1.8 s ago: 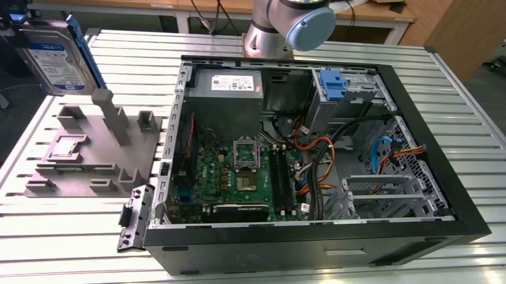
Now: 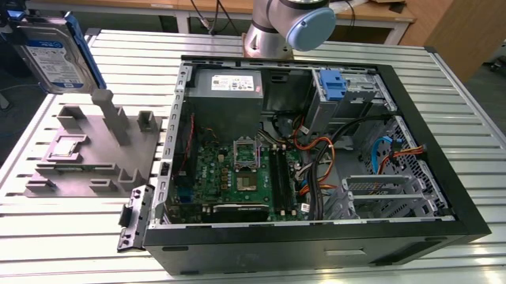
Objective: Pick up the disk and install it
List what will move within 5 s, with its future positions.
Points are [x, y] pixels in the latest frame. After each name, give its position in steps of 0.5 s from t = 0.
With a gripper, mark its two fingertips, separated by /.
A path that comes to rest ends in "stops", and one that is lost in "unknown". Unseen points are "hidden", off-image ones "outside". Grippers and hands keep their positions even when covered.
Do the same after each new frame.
hard disk in blue caddy: [59, 55] [59, 55] [58, 54] [58, 54] [57, 51] [56, 49] [54, 46] [53, 44] [52, 41] [50, 38] [49, 36]
gripper: [29, 34]/[20, 43] [28, 33]/[20, 42] [28, 33]/[20, 42] [28, 33]/[20, 42] [26, 29]/[17, 38] [24, 26]/[16, 35] [24, 26]/[15, 35] [21, 21]/[13, 31] [18, 16]/[9, 26] [15, 12]/[6, 21] [14, 10]/[5, 19]

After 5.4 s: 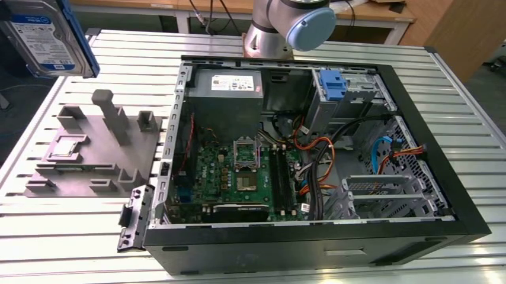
hard disk in blue caddy: [49, 35] [49, 35] [48, 34] [47, 32] [47, 31] [47, 31] [47, 31] [47, 30] [45, 25] [42, 19] [39, 14]
gripper: [14, 10]/[5, 19] [14, 10]/[5, 19] [13, 8]/[4, 17] [11, 5]/[2, 14] [10, 4]/[1, 13] [10, 4]/[1, 13] [10, 4]/[1, 13] [11, 4]/[2, 13] outside outside outside

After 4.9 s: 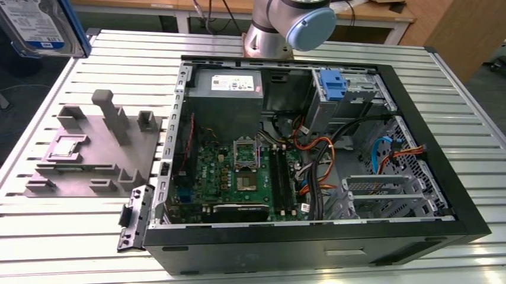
hard disk in blue caddy: [40, 15] [38, 12] [37, 9] [35, 6] [34, 3] [36, 3] [38, 3] [40, 3] stops

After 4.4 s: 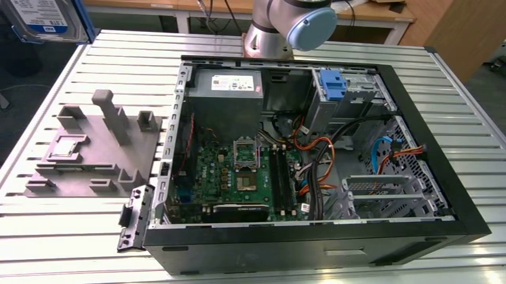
hard disk in blue caddy: [43, 3] [43, 3] [44, 3] [46, 3] [48, 3] [50, 4] [52, 4] [54, 4] [56, 4] stops

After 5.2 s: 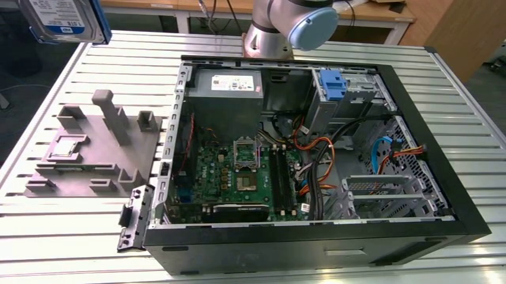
hard disk in blue caddy: [60, 4] [62, 4] [64, 4] [66, 4] [68, 4] [69, 4] [71, 4] [72, 4] [74, 4] stops

